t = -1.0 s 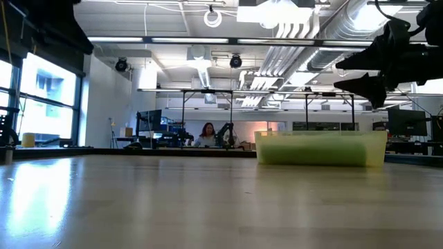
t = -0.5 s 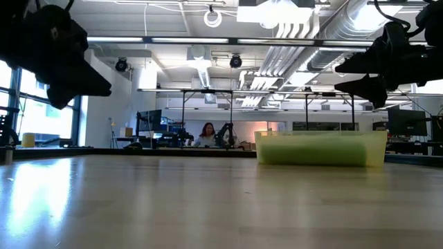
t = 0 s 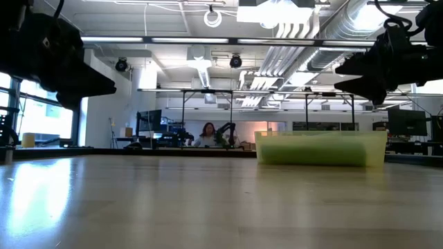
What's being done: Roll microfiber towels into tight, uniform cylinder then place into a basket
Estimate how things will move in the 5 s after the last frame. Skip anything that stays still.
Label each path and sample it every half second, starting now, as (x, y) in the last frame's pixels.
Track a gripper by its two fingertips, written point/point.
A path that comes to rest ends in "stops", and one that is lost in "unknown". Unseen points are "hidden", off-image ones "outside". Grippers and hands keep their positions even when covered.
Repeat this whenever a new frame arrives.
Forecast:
robot's left gripper: (117, 86)/(116, 82) (116, 89)/(115, 85) (117, 65)/(116, 59) (114, 40)/(114, 34) (114, 52)/(115, 47) (108, 59)/(111, 55) stops
robot's right gripper: (334, 72)/(334, 86) (334, 73)/(334, 86) (334, 73)/(334, 86) (335, 73)/(334, 86) (332, 79)/(335, 90) (336, 86)/(344, 95) stops

